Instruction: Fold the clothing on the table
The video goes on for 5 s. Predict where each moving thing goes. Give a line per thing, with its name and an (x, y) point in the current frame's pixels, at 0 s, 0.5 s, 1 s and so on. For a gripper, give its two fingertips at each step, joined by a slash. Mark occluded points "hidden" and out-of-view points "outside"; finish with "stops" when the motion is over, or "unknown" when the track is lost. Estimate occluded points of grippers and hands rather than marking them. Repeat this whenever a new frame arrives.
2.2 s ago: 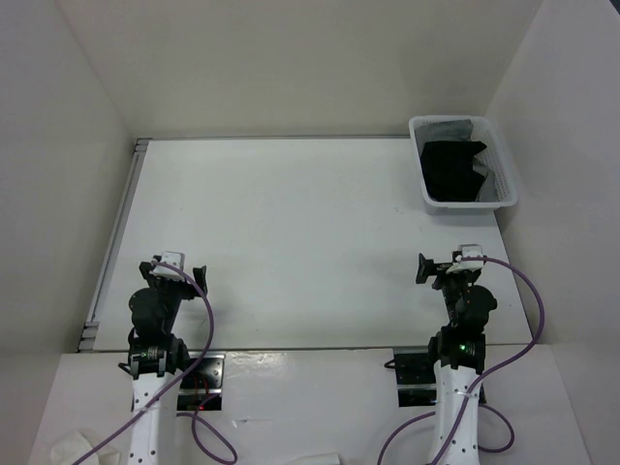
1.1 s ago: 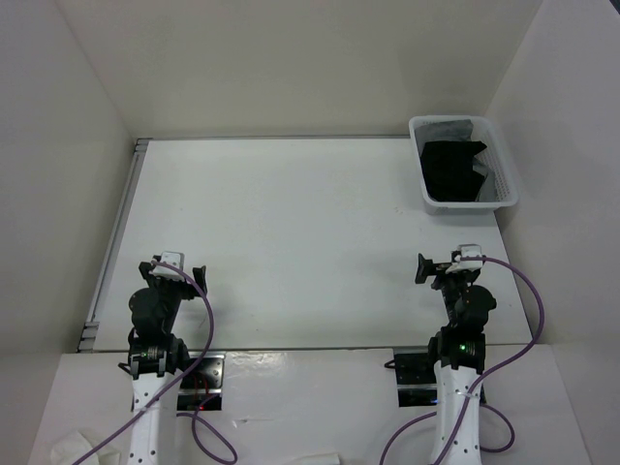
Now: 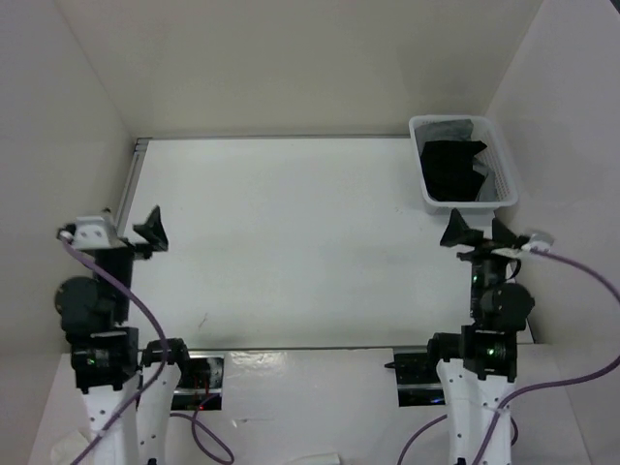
black skirt: (450, 171) (450, 171) (450, 171) (450, 171) (450, 172) (450, 173) (450, 173) (447, 136) (334, 177) (295, 219) (277, 250)
robot's left gripper: (111, 205)/(156, 203) (115, 174)/(156, 174) (158, 188)/(192, 190) (171, 192)/(203, 197) (175, 196)/(207, 203) (177, 199)/(209, 206) (179, 200)/(208, 208) (174, 198)/(204, 206) (167, 204)/(198, 211) (161, 213)/(193, 220) (205, 211)/(226, 216)
robot's right gripper: (456, 206)/(494, 215) (451, 169)/(490, 174) (445, 181)/(480, 184) (439, 175)/(466, 178) (446, 174)/(451, 174) (449, 175)/(449, 175) (451, 169)/(451, 169) (446, 87)/(446, 87) (353, 115)/(356, 112) (339, 204)/(360, 184) (336, 216)/(357, 196)

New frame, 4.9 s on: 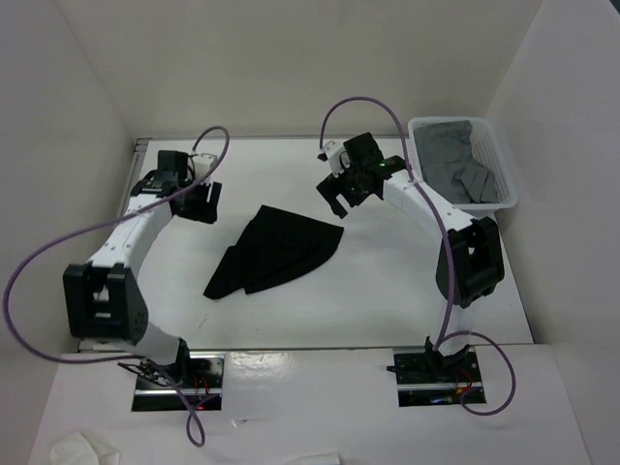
black skirt: (277, 250) (277, 250) (274, 248) (270, 245) (269, 244) (269, 244) (269, 244) (269, 245) (266, 247) (263, 244) (277, 186)
robot's left gripper: (194, 213)/(216, 218) (250, 195)/(266, 200) (260, 212)/(273, 219) (242, 201)/(260, 211) (233, 198)/(252, 207) (240, 211)/(254, 216) (247, 212)/(254, 215) (245, 213)/(249, 215) (244, 217)/(247, 218) (236, 207)/(236, 207) (217, 144)/(217, 144)
robot's right gripper: (335, 212)/(357, 191) (345, 232)/(365, 211) (349, 230)/(370, 210) (348, 231)/(369, 210) (347, 231)/(368, 210) (348, 229)/(369, 209) (330, 226)/(350, 217) (321, 223)/(338, 216) (309, 222)/(317, 218) (321, 211)/(321, 211) (338, 141)/(338, 141)

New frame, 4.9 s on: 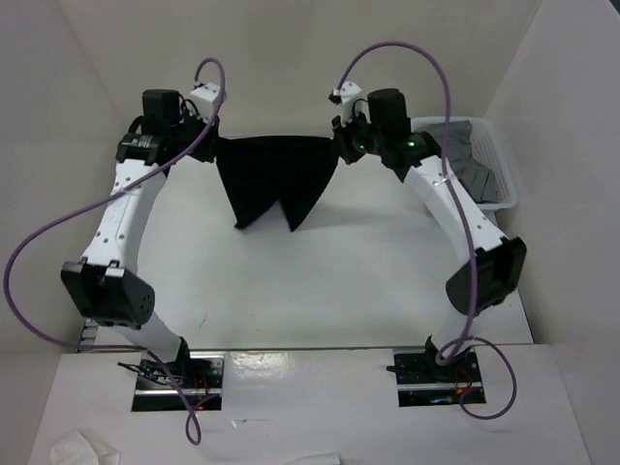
black skirt: (277, 172) (276, 225) (280, 249) (287, 207) (284, 203) (287, 250) (287, 244) (286, 214) stops
robot's left gripper: (222, 147)/(222, 147) (216, 181)/(216, 181) (227, 213)/(227, 213) (238, 163)/(238, 163) (219, 177)/(219, 177) (224, 224)/(224, 224) (248, 187)/(248, 187) (257, 167)/(257, 167) (221, 167)/(245, 176) (236, 198)/(260, 206) (253, 203)/(278, 214)
robot's right gripper: (333, 148)/(333, 148) (341, 186)/(341, 186) (337, 201)/(337, 201) (331, 159)/(331, 159) (340, 179)/(340, 179) (339, 212)/(339, 212) (325, 183)/(325, 183) (322, 166)/(323, 165) (339, 170)/(362, 155) (336, 188)/(358, 172) (336, 212)/(357, 194)

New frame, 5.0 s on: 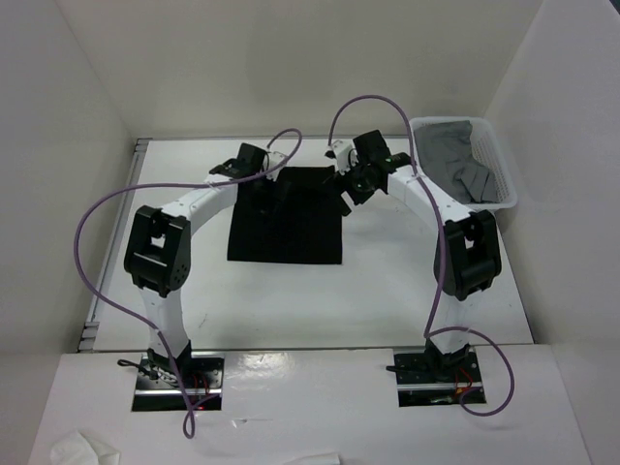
black skirt: (286, 216) (286, 217) (286, 221) (286, 228) stops
robot's left gripper: (255, 204)/(280, 214) (261, 223)/(287, 231) (258, 235)/(282, 242) (261, 242)/(288, 251) (232, 184)/(256, 186) (232, 180)/(250, 181) (231, 176)/(250, 176) (236, 180)/(253, 182) (236, 183)/(253, 185) (236, 187)/(251, 189) (233, 186)/(241, 187)
robot's right gripper: (336, 211)/(357, 193) (341, 214)/(362, 195) (343, 209)/(366, 190) (346, 209)/(368, 189) (328, 191)/(346, 176) (318, 182)/(328, 175) (327, 177)/(337, 171) (324, 180)/(334, 174) (321, 186)/(331, 180) (315, 185)/(325, 180) (316, 184)/(321, 181)

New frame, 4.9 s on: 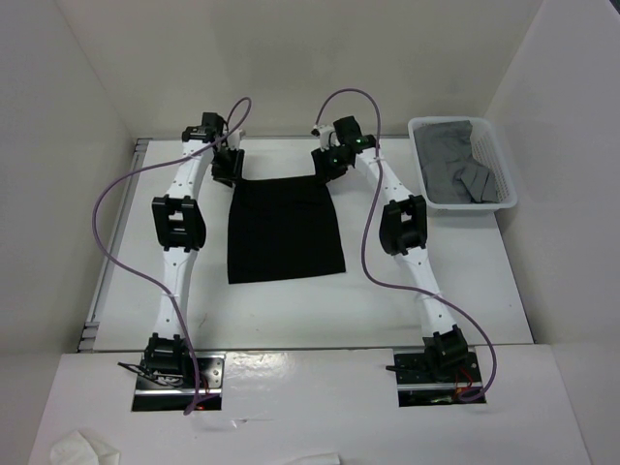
robot's left gripper: (233, 186)/(242, 187) (242, 187)/(242, 187) (245, 181)/(245, 181) (242, 170)/(242, 170) (239, 212)/(239, 212) (241, 233)/(243, 234) (231, 233)/(240, 245) (191, 217)/(216, 226) (173, 221)/(202, 228) (174, 223)/(203, 229) (177, 227)/(205, 233)
robot's right gripper: (315, 184)/(322, 181) (317, 184)/(317, 184) (317, 179)/(317, 179) (321, 154)/(321, 154) (327, 187)/(327, 187) (330, 230)/(330, 229) (331, 237)/(337, 224) (300, 231)/(308, 211) (283, 231)/(291, 214) (289, 242)/(295, 224) (284, 266)/(288, 248)

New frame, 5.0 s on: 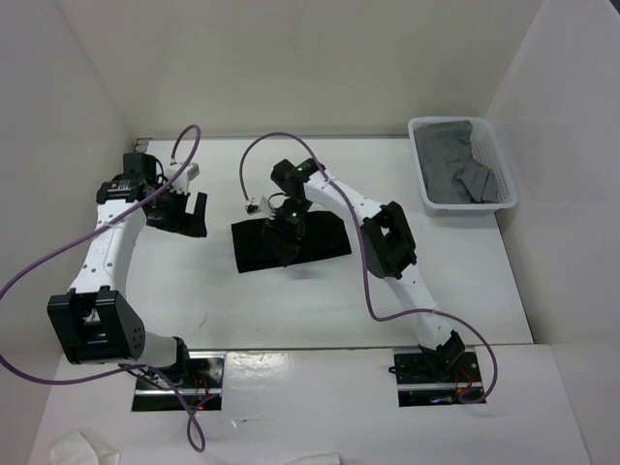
black skirt: (291, 241) (293, 258) (296, 269) stops
robot's left gripper: (177, 227)/(205, 233) (179, 231)/(207, 238) (180, 232)/(208, 239) (180, 234)/(208, 241) (179, 235)/(207, 242) (179, 237)/(208, 244) (179, 241)/(208, 248) (180, 241)/(208, 248) (182, 241)/(209, 249) (183, 236)/(211, 244) (184, 235)/(211, 243)
robot's right gripper: (284, 266)/(288, 248) (299, 311)/(298, 291) (297, 296)/(295, 270) (299, 294)/(300, 270) (292, 272)/(297, 249) (292, 275)/(295, 253) (295, 288)/(297, 267) (300, 324)/(297, 303) (297, 308)/(295, 283) (328, 274)/(342, 249) (332, 275)/(346, 252)

